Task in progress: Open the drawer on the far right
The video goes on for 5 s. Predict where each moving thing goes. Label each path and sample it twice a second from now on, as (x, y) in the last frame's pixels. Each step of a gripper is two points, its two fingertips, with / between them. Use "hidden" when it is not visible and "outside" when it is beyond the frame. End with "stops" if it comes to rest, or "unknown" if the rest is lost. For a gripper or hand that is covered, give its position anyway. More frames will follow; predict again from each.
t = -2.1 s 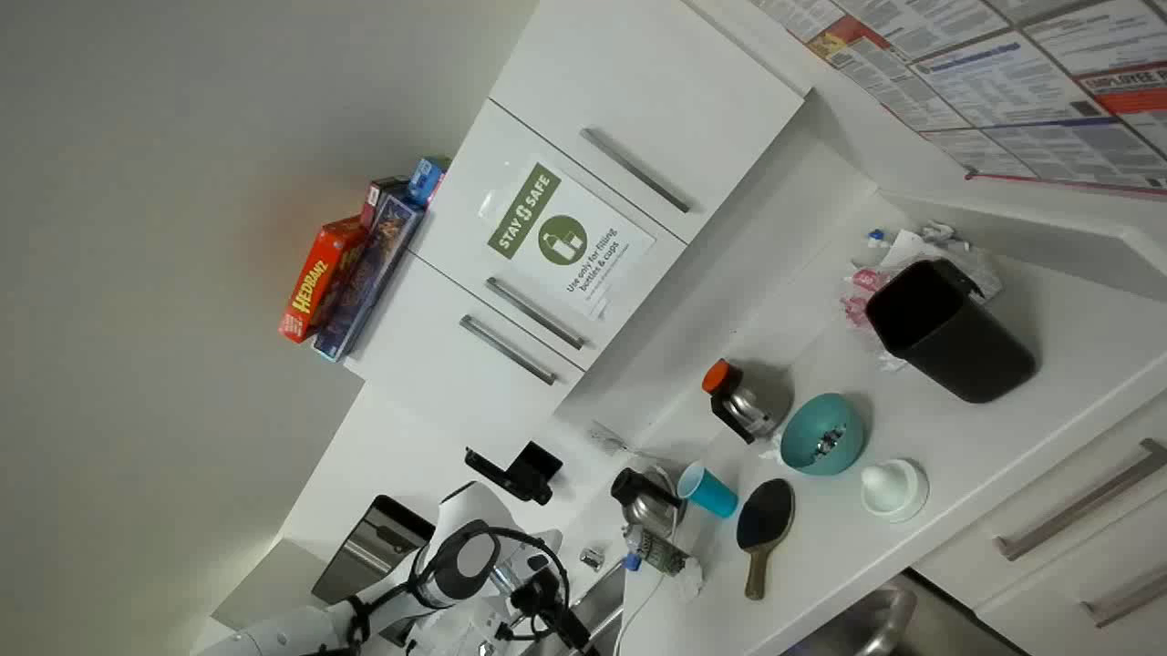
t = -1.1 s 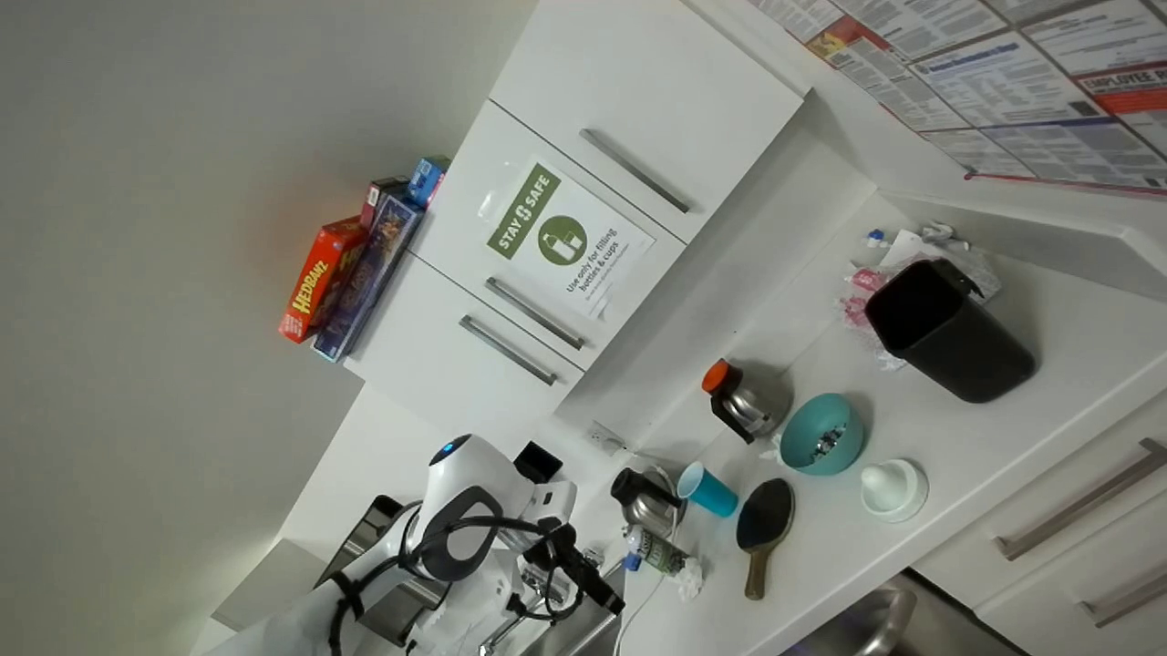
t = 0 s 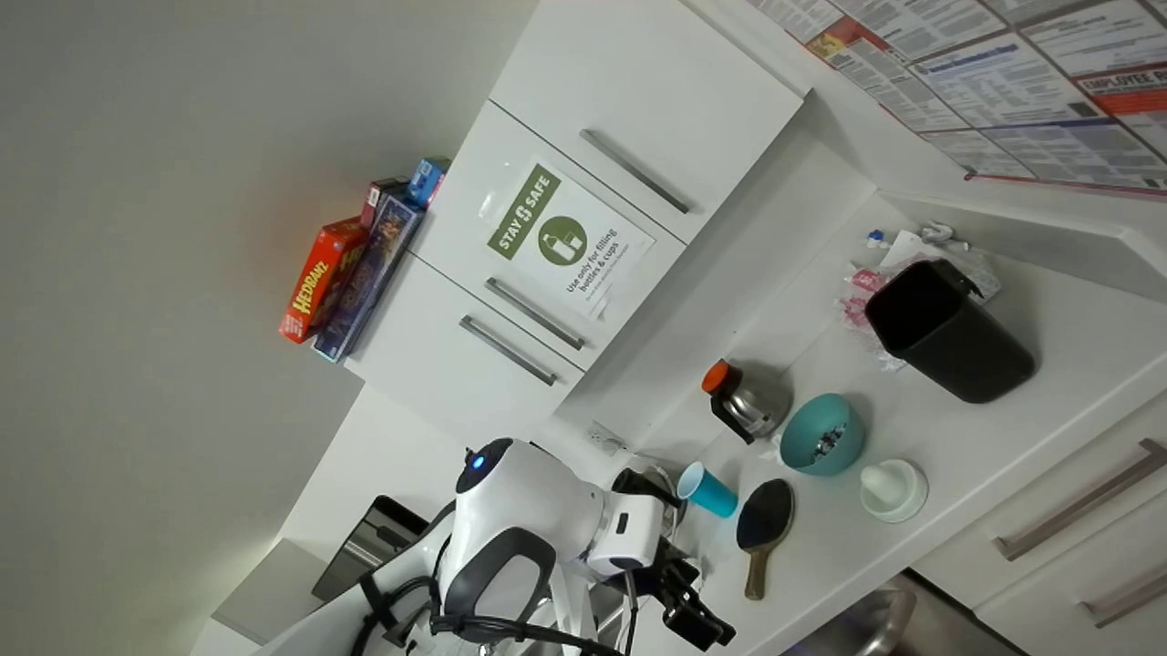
gripper: (729, 633)/(695, 579) (796, 533)/(756, 483) (916, 497)/(850, 446) (986, 521)/(901, 468) (980, 515)/(898, 460) (1021, 532)/(943, 470) (1077, 589)/(991, 526) (1084, 610)/(1000, 546) (1092, 610)/(1012, 546) (1111, 607)/(1035, 548) (1125, 609)/(1052, 555)

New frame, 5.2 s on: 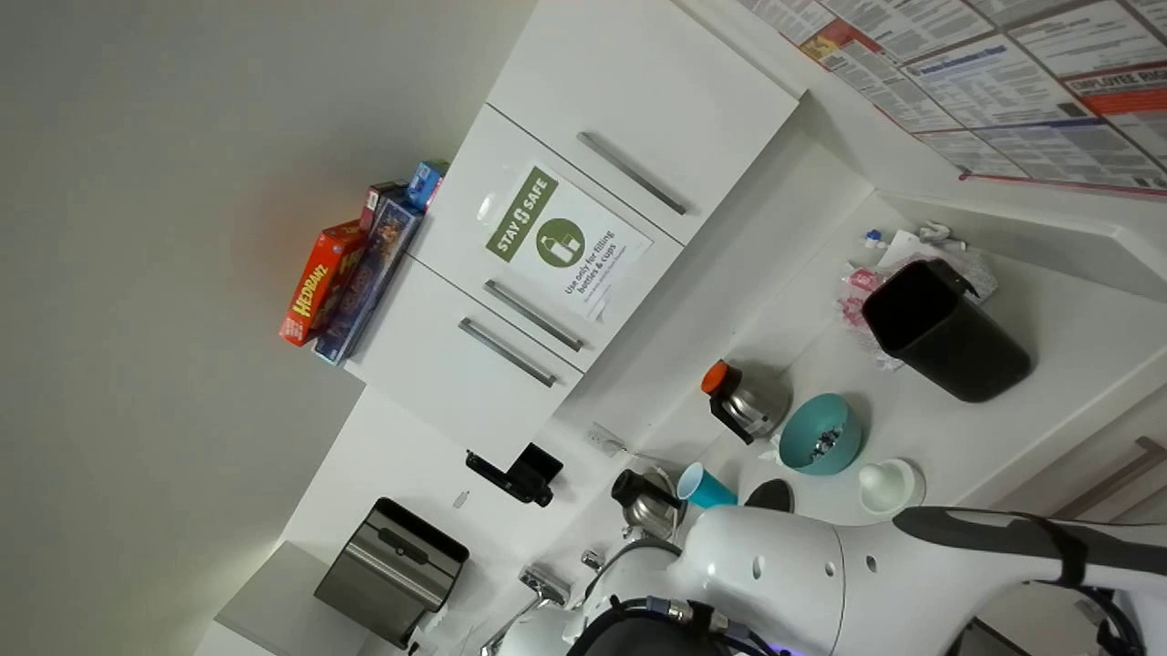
white drawer with metal handle: (1069, 508) (1069, 508) (1069, 508) (1069, 508) (1069, 508) (1069, 508) (1073, 517) (1078, 543) (1081, 549) stops
gripper: (1124, 607)/(1052, 554) (1098, 586)/(1036, 539) (1103, 570)/(1047, 525) (1093, 542)/(1042, 503) (1068, 518)/(1047, 502) (1063, 514)/(1054, 507) (1078, 527)/(1070, 520) (1135, 577)/(1127, 570) outside outside outside

